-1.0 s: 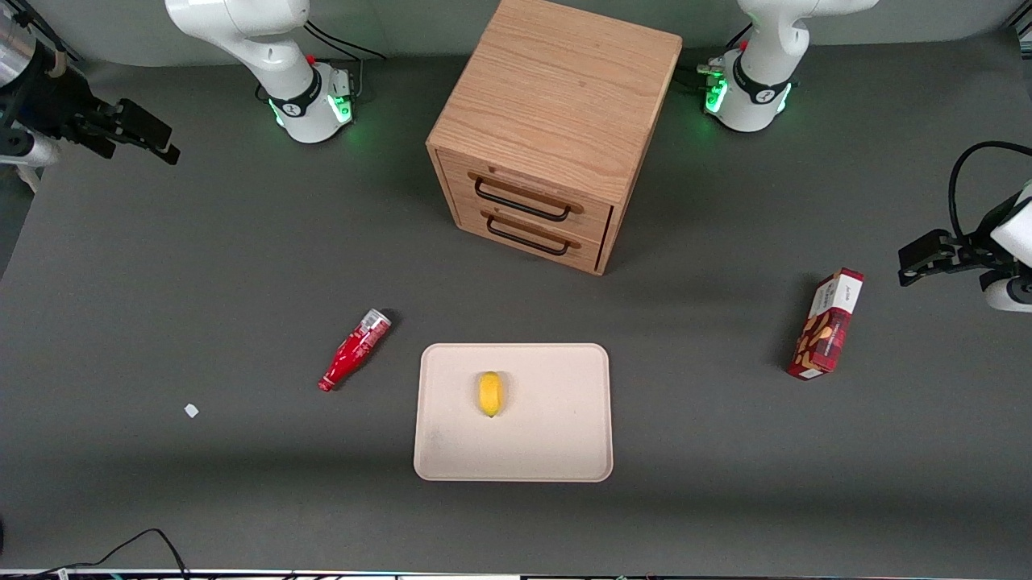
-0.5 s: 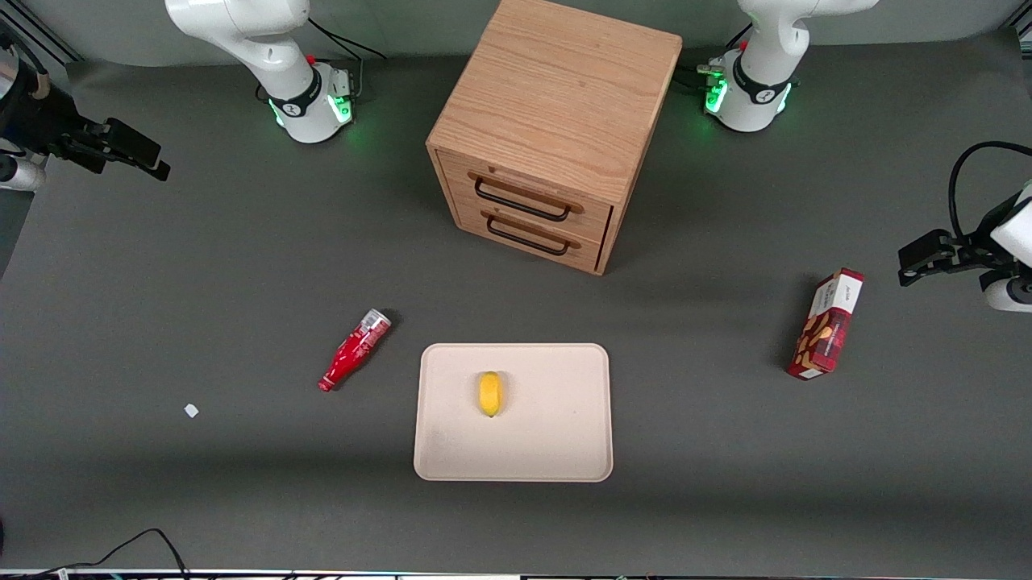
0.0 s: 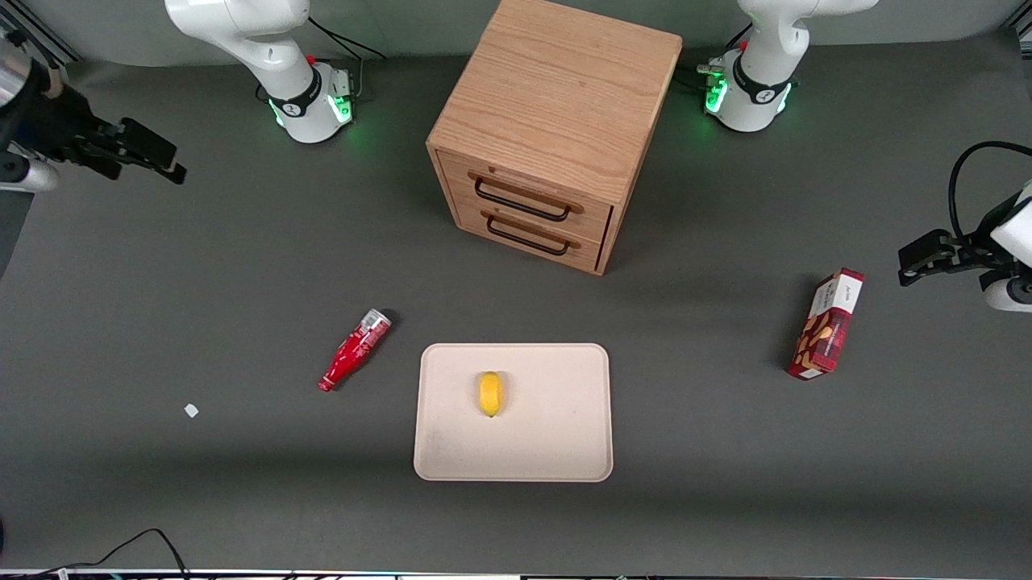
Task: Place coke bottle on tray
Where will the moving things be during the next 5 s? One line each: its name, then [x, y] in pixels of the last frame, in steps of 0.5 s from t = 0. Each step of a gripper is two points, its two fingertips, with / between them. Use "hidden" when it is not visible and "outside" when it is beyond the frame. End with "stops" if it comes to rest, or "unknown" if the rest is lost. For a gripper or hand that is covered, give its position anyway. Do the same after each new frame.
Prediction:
red coke bottle: [356, 348] [356, 348] [356, 348] [356, 348] [354, 348] [346, 345] [294, 322] [318, 334] [369, 359] [419, 384] [436, 394]
gripper: [121, 174]/[180, 178] [265, 231]/[312, 257] [331, 306]/[367, 334] [342, 324]/[373, 350] [345, 332]/[372, 355] [350, 339]/[368, 352] [290, 318]/[317, 329] [325, 302]/[357, 305] [414, 366]/[440, 370] [428, 383]/[451, 387] [422, 388]/[453, 393]

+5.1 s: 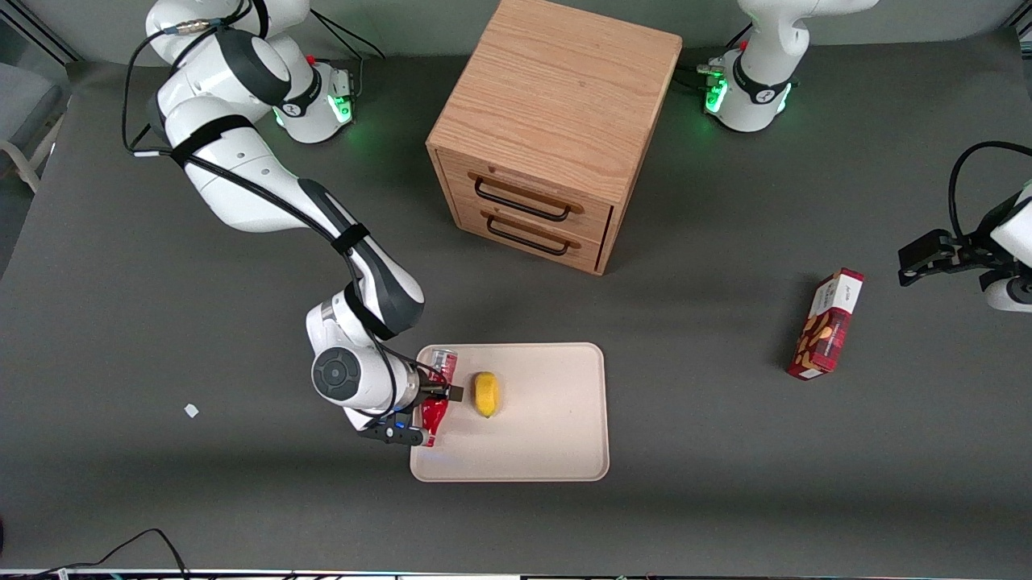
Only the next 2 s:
gripper: [417, 389]/[455, 395] [416, 392]/[456, 398] [360, 362]/[412, 369] [168, 226]/[237, 234] [103, 172]/[162, 181]

